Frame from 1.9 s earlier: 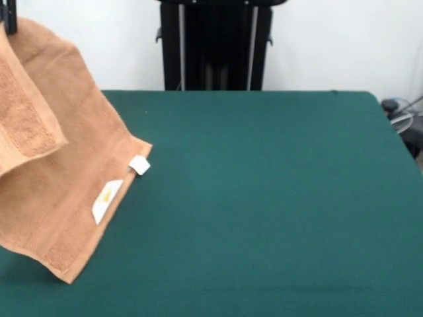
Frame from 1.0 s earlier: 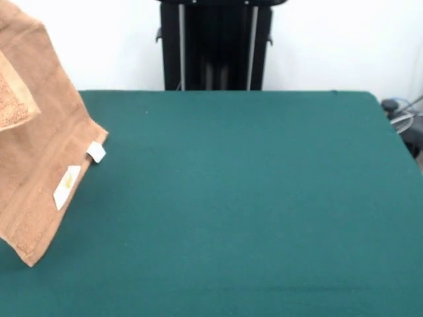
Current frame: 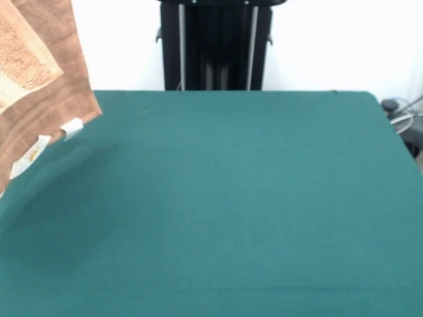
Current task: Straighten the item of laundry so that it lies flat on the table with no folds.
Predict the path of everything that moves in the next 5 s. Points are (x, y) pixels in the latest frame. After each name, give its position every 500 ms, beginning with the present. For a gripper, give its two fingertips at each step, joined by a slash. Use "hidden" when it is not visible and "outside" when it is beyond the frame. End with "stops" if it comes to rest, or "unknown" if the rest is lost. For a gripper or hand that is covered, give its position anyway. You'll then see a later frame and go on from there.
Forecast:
orange towel: (26, 83) (46, 102) (53, 106) (56, 108) (63, 109) (83, 118) (124, 139) (143, 157) (152, 184) (162, 198) (175, 202)
gripper: outside outside outside (20, 0)/(20, 0) (37, 5)/(37, 5) (68, 9)/(68, 9) (120, 20)/(120, 20) (154, 32)/(154, 32) (177, 64)/(177, 64) (206, 98)/(206, 98) (239, 119)/(239, 119)

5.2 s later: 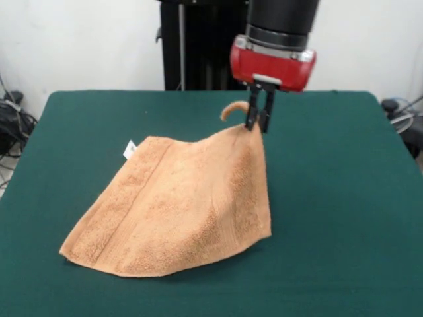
orange towel: (180, 203) (194, 207) (199, 211) stops
gripper: (257, 130)/(257, 130) (285, 146)/(285, 146) (291, 166)/(290, 165) (294, 183)/(267, 171) (286, 185)/(260, 172) (285, 186)/(258, 173) (262, 198)/(237, 184) (228, 205)/(227, 204) (229, 212)/(229, 212) (232, 215)/(232, 215) (234, 220)/(234, 220)

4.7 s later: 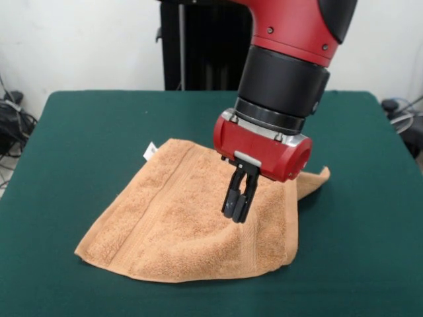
gripper: (233, 218)/(233, 218) (236, 224)/(236, 224) (243, 231)/(243, 231) (247, 235)/(247, 235) (247, 235)/(247, 235) (249, 237)/(249, 237) (257, 239)/(257, 239) (259, 243)/(259, 243) (261, 246)/(261, 246) stops

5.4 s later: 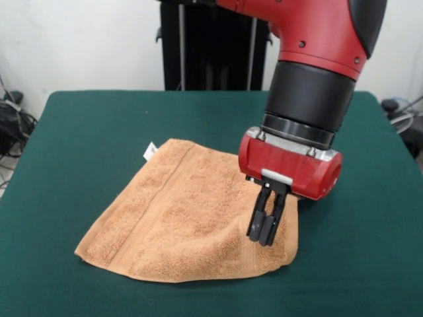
gripper: (259, 241)/(259, 241) (253, 237)/(253, 237) (252, 235)/(252, 235) (248, 231)/(248, 231) (228, 227)/(228, 227) (216, 223)/(216, 223) (222, 223)/(222, 223) (229, 224)/(229, 224) (238, 227)/(238, 227) (244, 225)/(244, 225) (244, 224)/(244, 224)

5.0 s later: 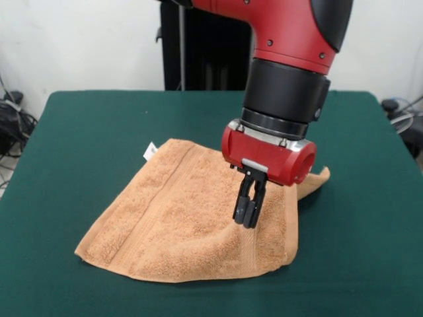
orange towel: (200, 213) (200, 213) (200, 213) (200, 213) (200, 213) (200, 213) (201, 214) (201, 215) (201, 215) (201, 217) (204, 225)
gripper: (244, 224)/(244, 224) (243, 226)/(243, 226) (246, 228)/(246, 228) (253, 232)/(253, 232) (260, 238)/(260, 238) (266, 245)/(266, 245) (263, 248)/(263, 248) (263, 249)/(263, 249) (264, 250)/(264, 250) (264, 254)/(264, 254) (266, 282)/(266, 282)

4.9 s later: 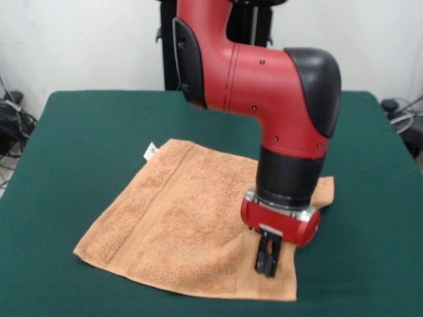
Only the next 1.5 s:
orange towel: (203, 222) (210, 238) (212, 257) (213, 259)
gripper: (266, 271)/(266, 271) outside outside outside

